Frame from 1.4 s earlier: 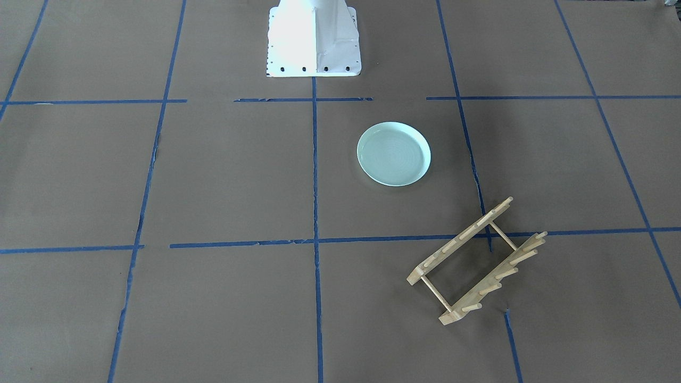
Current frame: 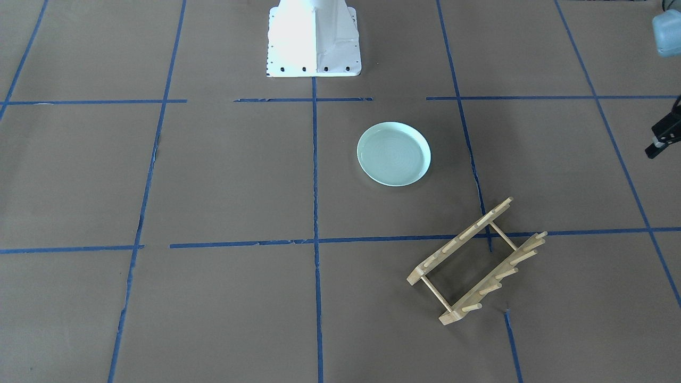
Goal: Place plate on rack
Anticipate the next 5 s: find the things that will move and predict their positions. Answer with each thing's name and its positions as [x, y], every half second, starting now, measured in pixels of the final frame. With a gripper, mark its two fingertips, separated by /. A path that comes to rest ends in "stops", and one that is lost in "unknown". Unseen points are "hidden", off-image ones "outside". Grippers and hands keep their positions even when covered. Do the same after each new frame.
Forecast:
light blue plate: [394, 154] [394, 154] [394, 154] [394, 154] [394, 154] [394, 154] [394, 154] [392, 157] [385, 169] [380, 182] [437, 212]
robot's left gripper: outside/[646, 156] [557, 172]/[517, 171] [450, 168]/[412, 178] [402, 164]/[368, 178] [388, 157]/[356, 169] [374, 163]/[359, 168] [373, 164]/[358, 170] [360, 163]/[359, 163] [348, 156]/[347, 156] [357, 160]/[356, 160] [417, 173]/[417, 172]

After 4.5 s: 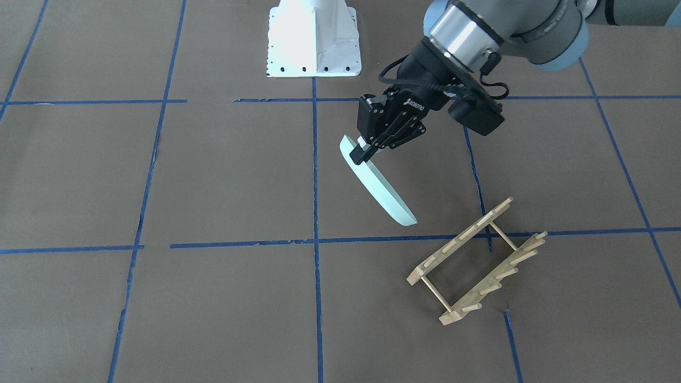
light blue plate: [378, 181] [435, 211] [491, 242] [493, 253] [484, 261] [475, 268] [472, 270] [468, 272] stops
robot's left gripper: [356, 161]/[355, 161] [414, 171]/[414, 170] [492, 213]/[491, 213] [512, 239]/[511, 239] [485, 245]/[484, 245] [472, 252]/[471, 252] [470, 253]/[468, 252] [482, 239]/[467, 235] [554, 223]/[523, 223] [671, 191]/[626, 186] outside

